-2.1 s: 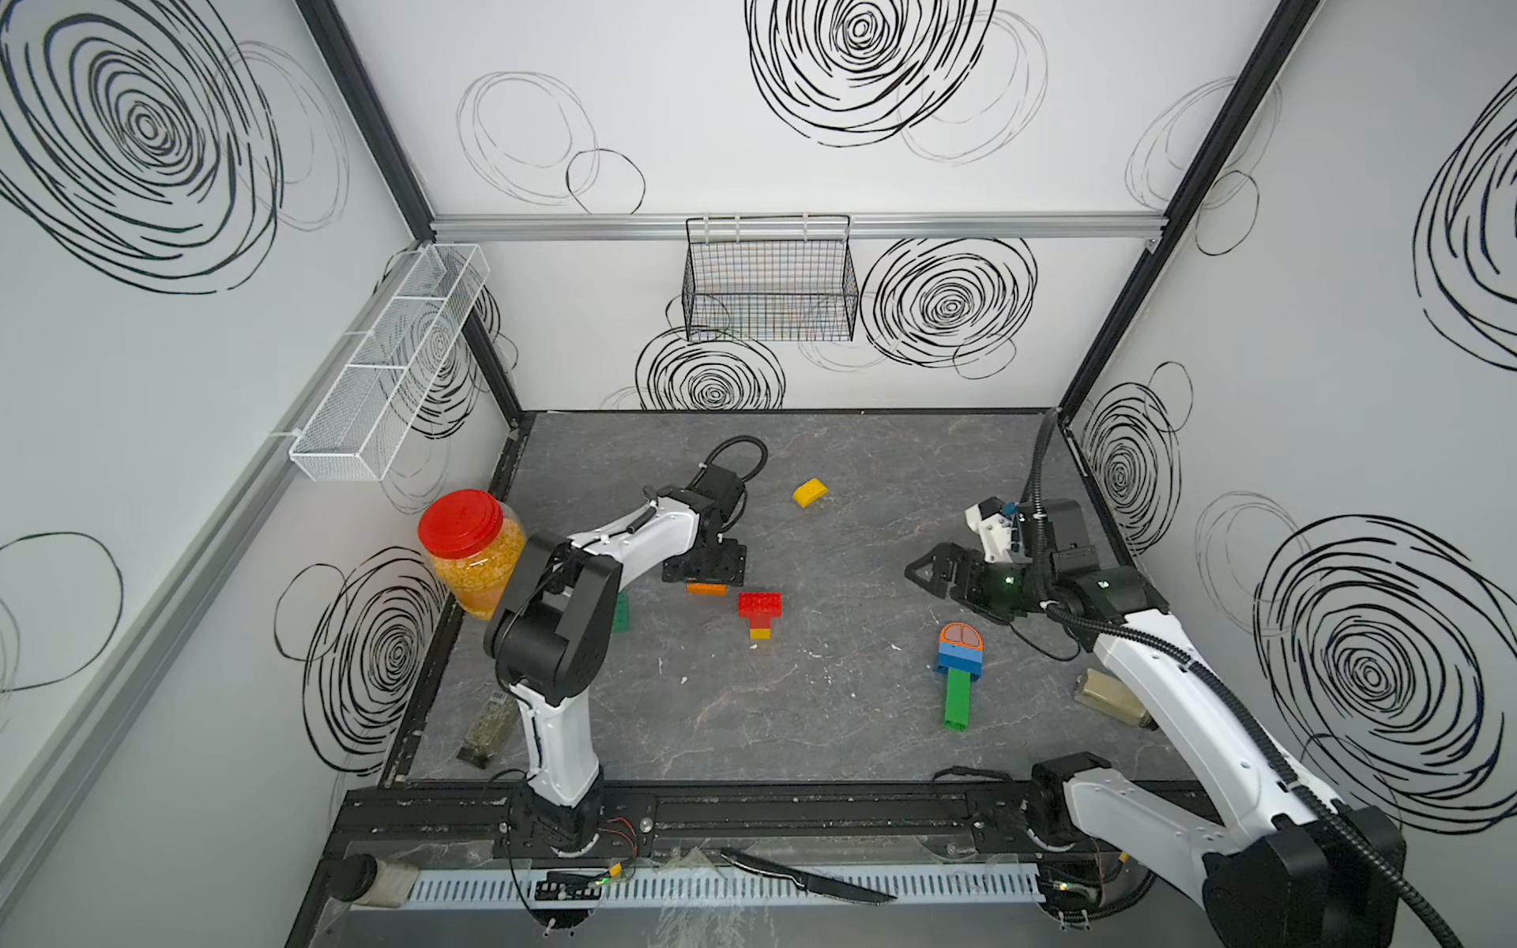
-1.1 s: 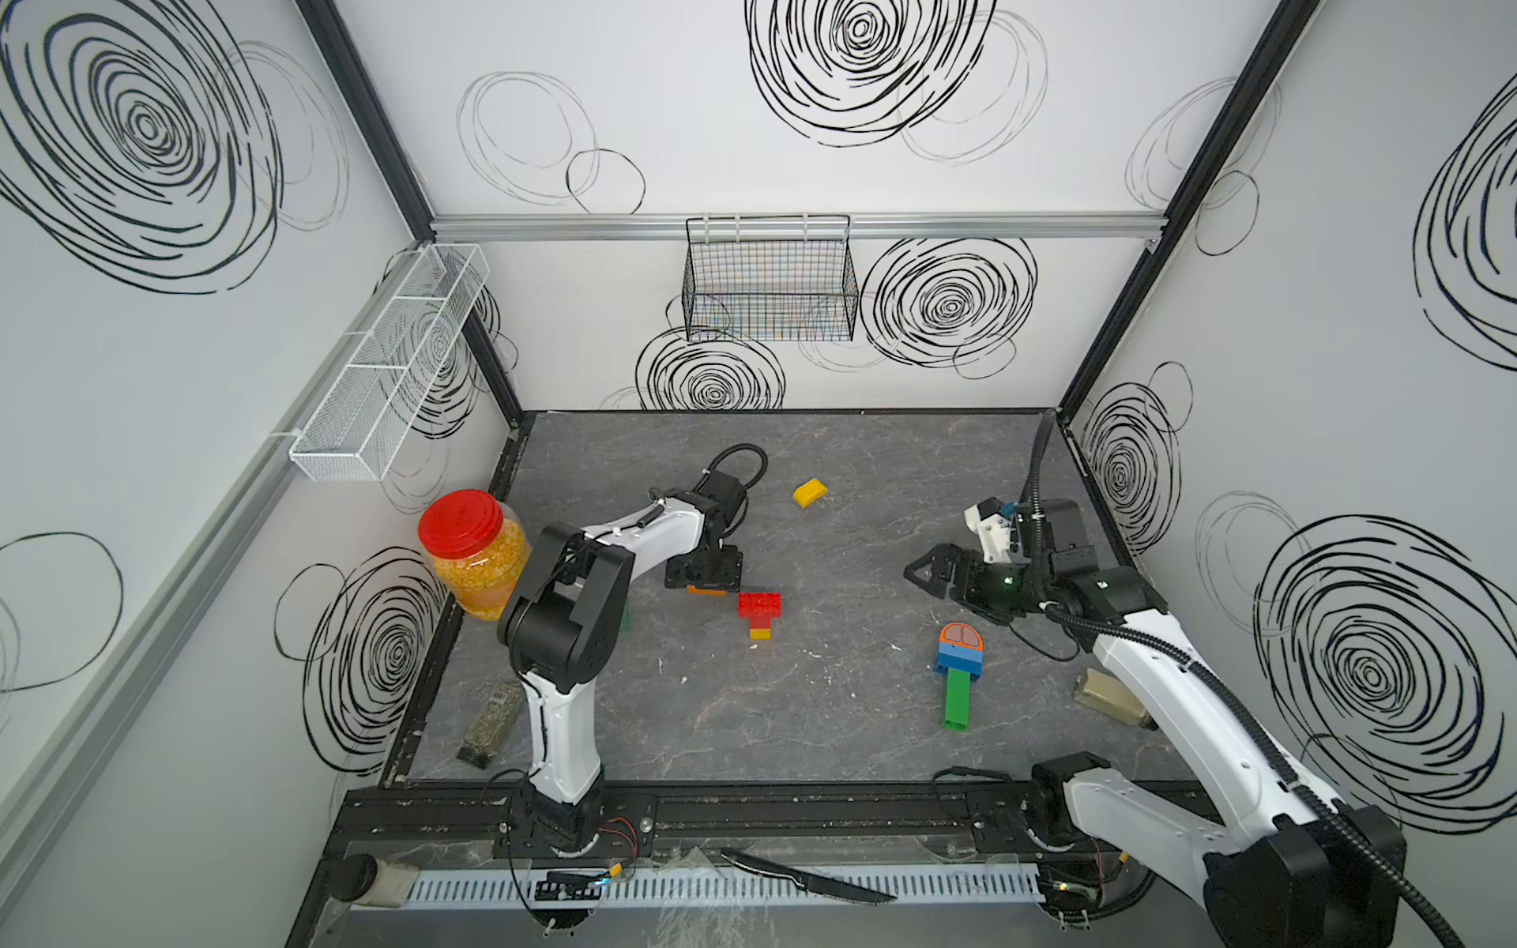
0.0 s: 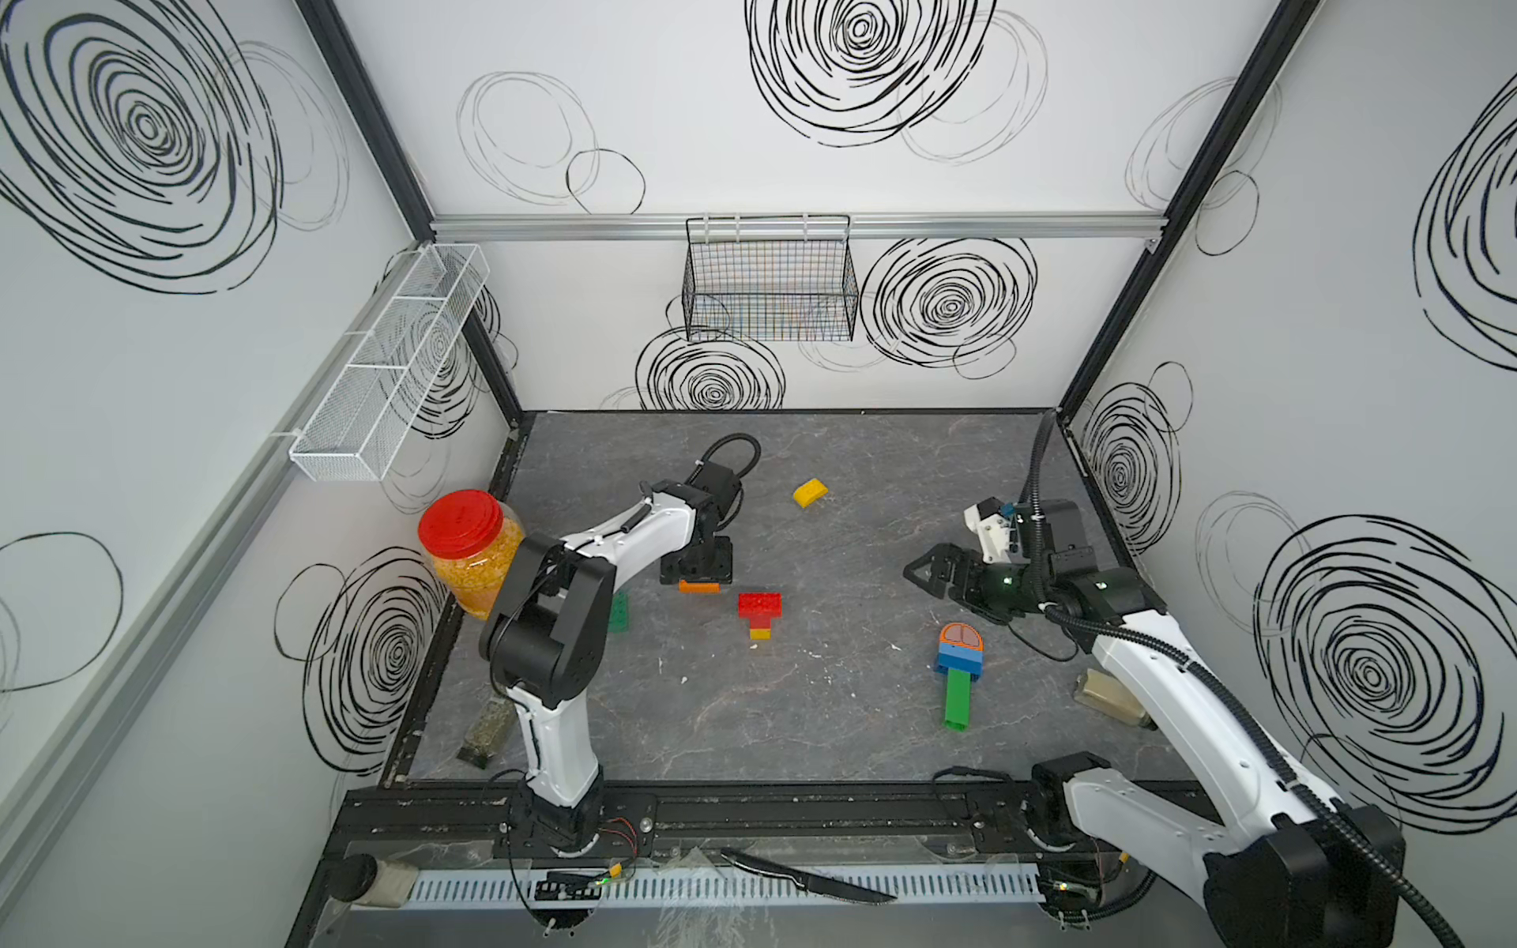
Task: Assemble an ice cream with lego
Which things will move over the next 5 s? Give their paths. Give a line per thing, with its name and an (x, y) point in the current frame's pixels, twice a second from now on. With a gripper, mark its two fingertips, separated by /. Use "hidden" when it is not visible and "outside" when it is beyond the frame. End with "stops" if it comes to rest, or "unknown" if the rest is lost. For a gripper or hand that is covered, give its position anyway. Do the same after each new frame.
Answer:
orange lego brick: (699, 583) (704, 574) (727, 586) (750, 599) stops
left gripper: (676, 583)/(723, 583) (680, 574)/(728, 571) (702, 586)/(752, 585) (724, 599)/(776, 598) stops

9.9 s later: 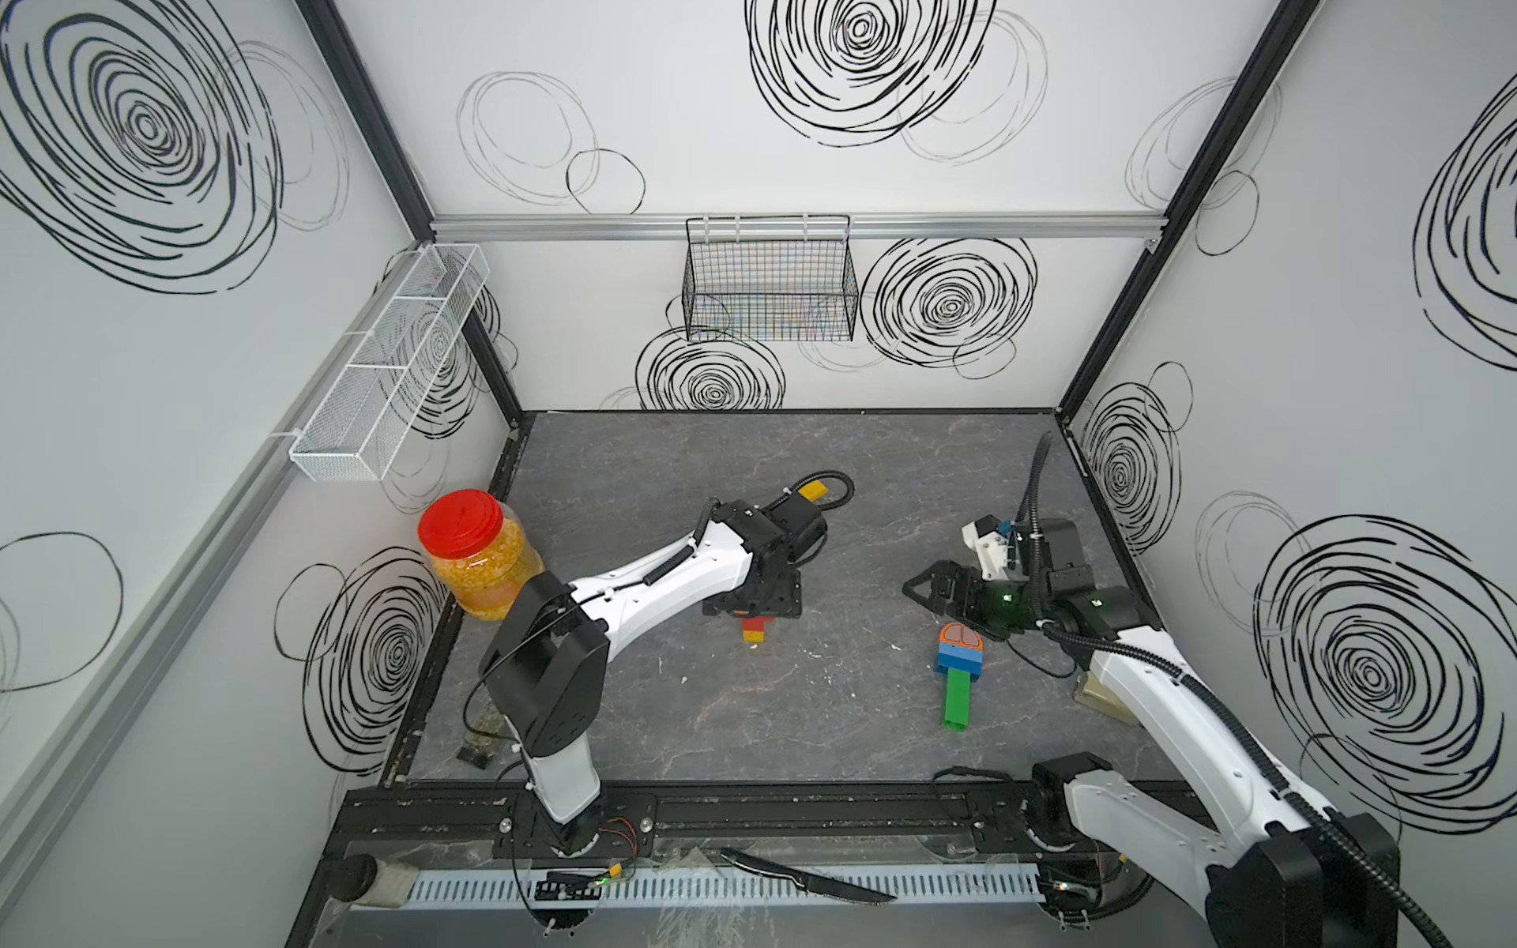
left gripper: (713, 611)/(794, 614) (709, 595)/(787, 592) (607, 614)/(680, 588) (585, 628)/(661, 590) (583, 638)/(659, 600) (615, 622)/(693, 591) (618, 606)/(698, 585) (588, 597)/(667, 583) (589, 595)/(659, 586) (597, 597)/(660, 589) (604, 597)/(657, 592)

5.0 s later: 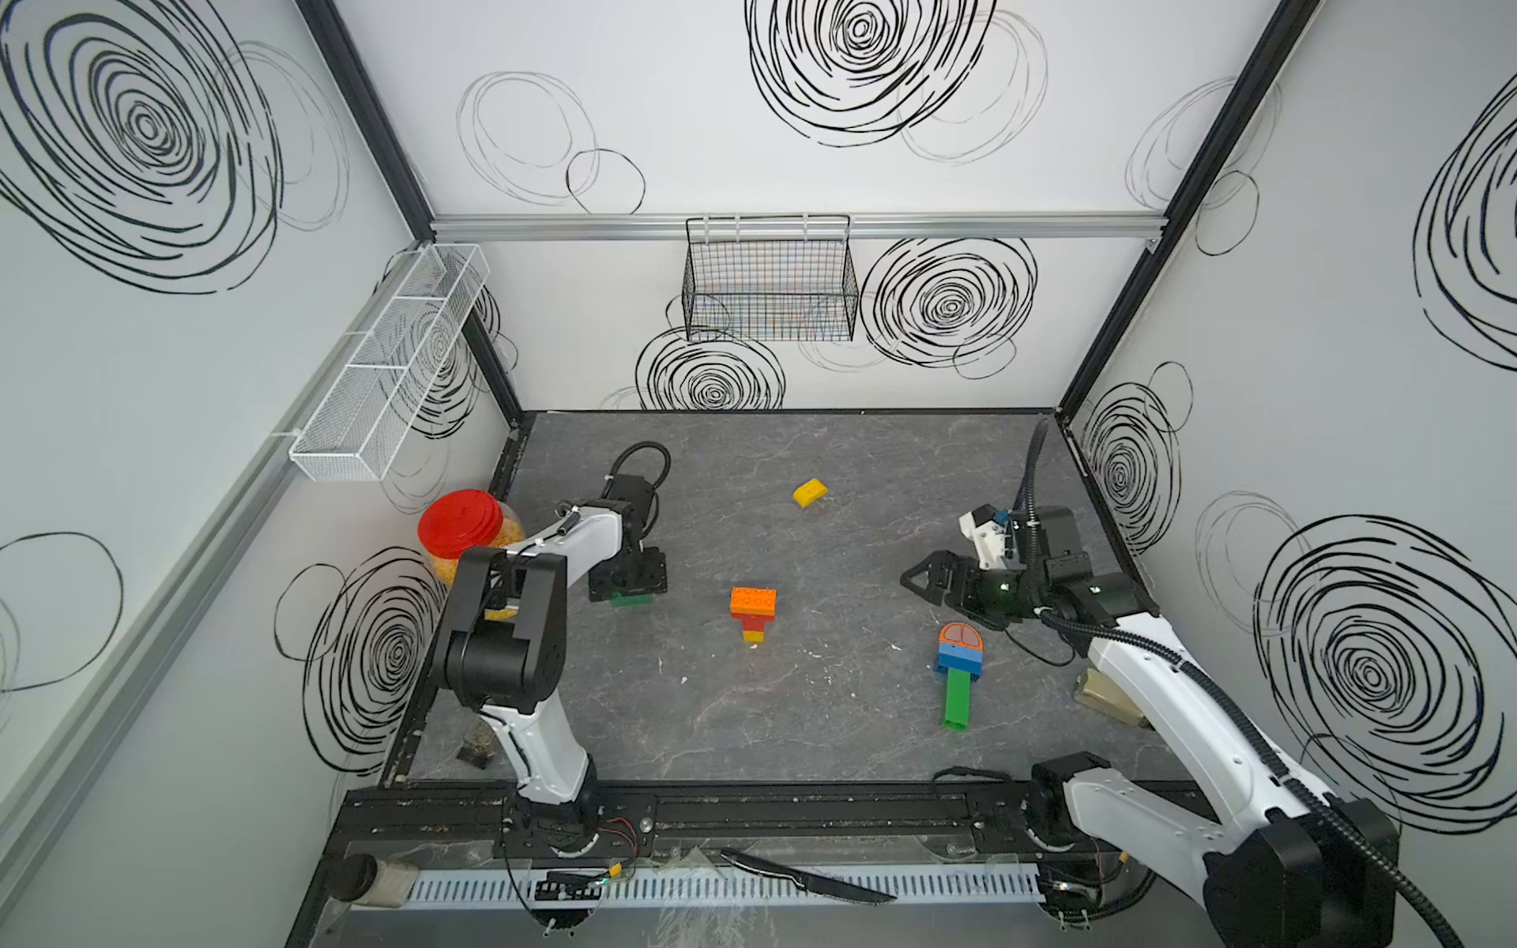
left gripper: (604, 597)/(657, 592) (606, 597)/(658, 592) (614, 595)/(664, 590) (661, 590)/(711, 588) (711, 600)/(761, 602) (725, 602)/(775, 604) stops

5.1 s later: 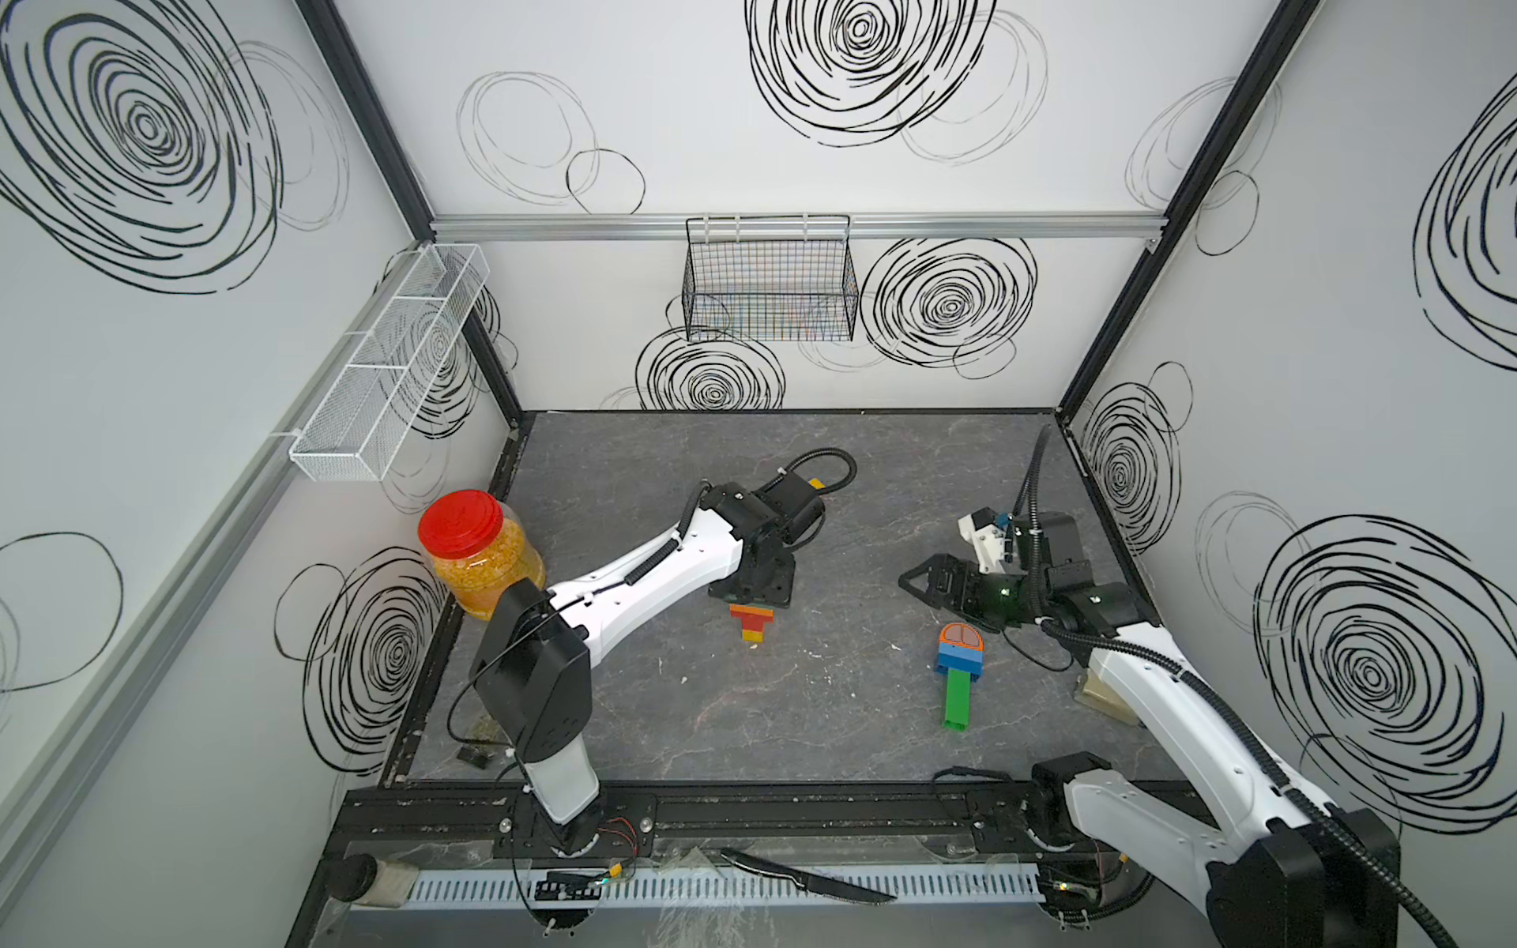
left gripper: (728, 600)/(780, 607) (728, 600)/(777, 604) (729, 600)/(779, 603) (730, 601)/(780, 606) (717, 612)/(786, 617) (704, 613)/(789, 615) (682, 600)/(759, 596) (649, 585)/(709, 574) (627, 594)/(688, 579) (618, 599)/(681, 583) (614, 603)/(678, 586)
right gripper: (898, 581)/(929, 604) (896, 581)/(927, 604) (896, 577)/(927, 602) (896, 576)/(927, 602) (896, 576)/(927, 602) (886, 562)/(917, 586) (856, 523)/(875, 547) (818, 474)/(815, 500) (799, 472)/(806, 492) (795, 483)/(817, 496) (801, 499)/(838, 504)

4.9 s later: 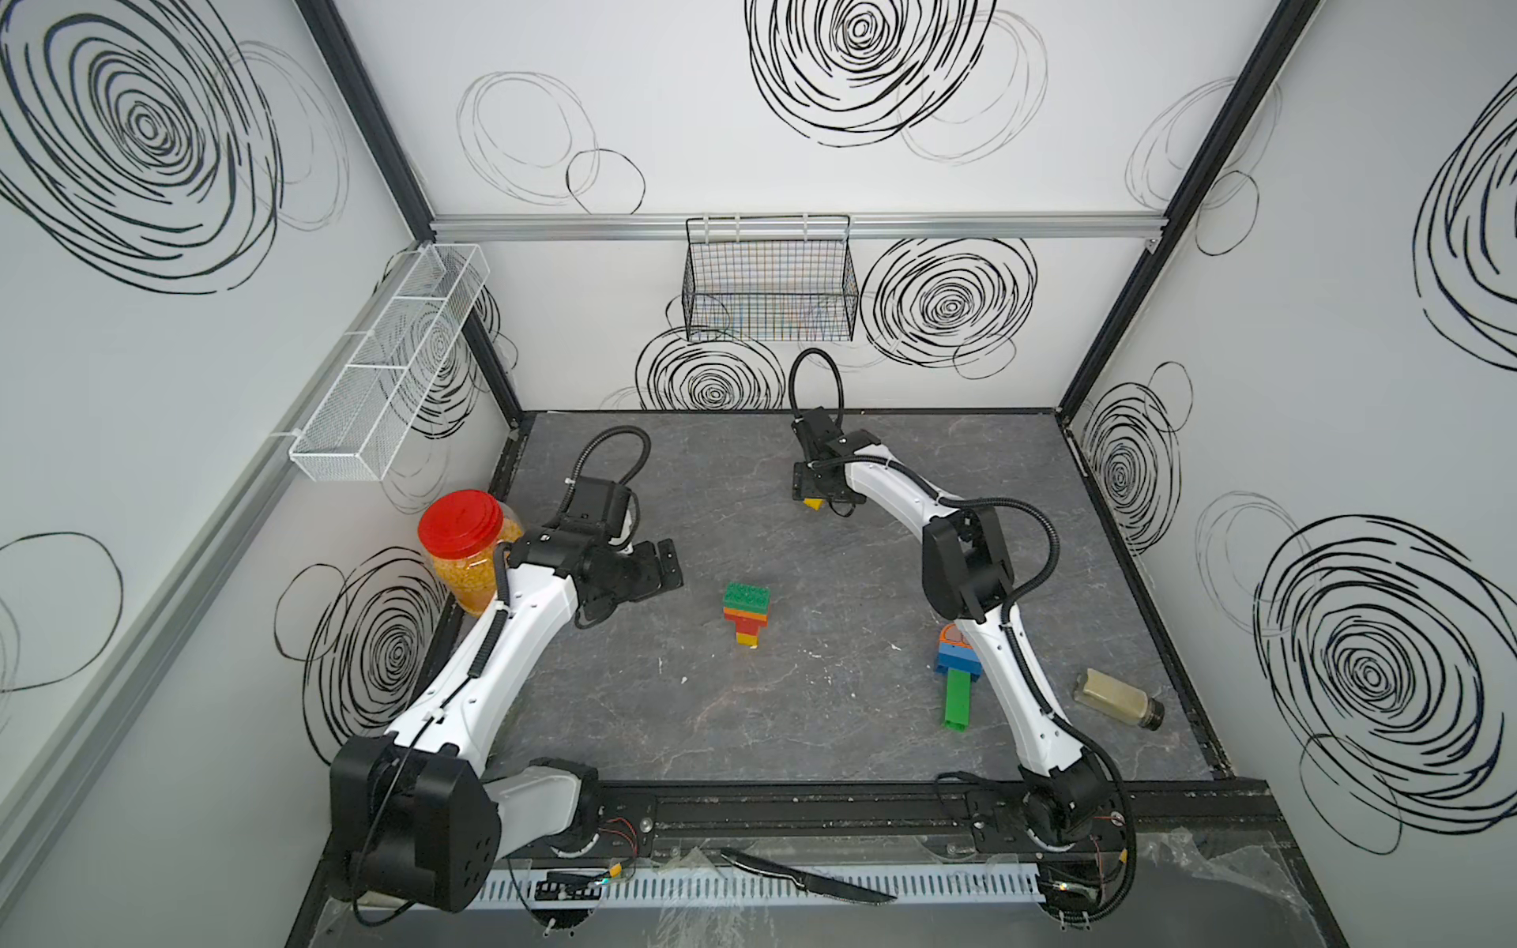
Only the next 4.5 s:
yellow lego brick: (815, 498) (841, 502) (839, 500) (838, 501) (837, 502) (837, 502) (832, 510) (799, 488) (753, 540) (744, 574)
right gripper: (796, 495)/(832, 502) (820, 512)/(860, 512) (825, 488)/(856, 486) (823, 494)/(854, 490) (821, 499)/(852, 495) (823, 502)/(851, 498) (818, 510)/(846, 505) (792, 481)/(806, 505) (760, 530)/(758, 553) (749, 562)/(749, 585)

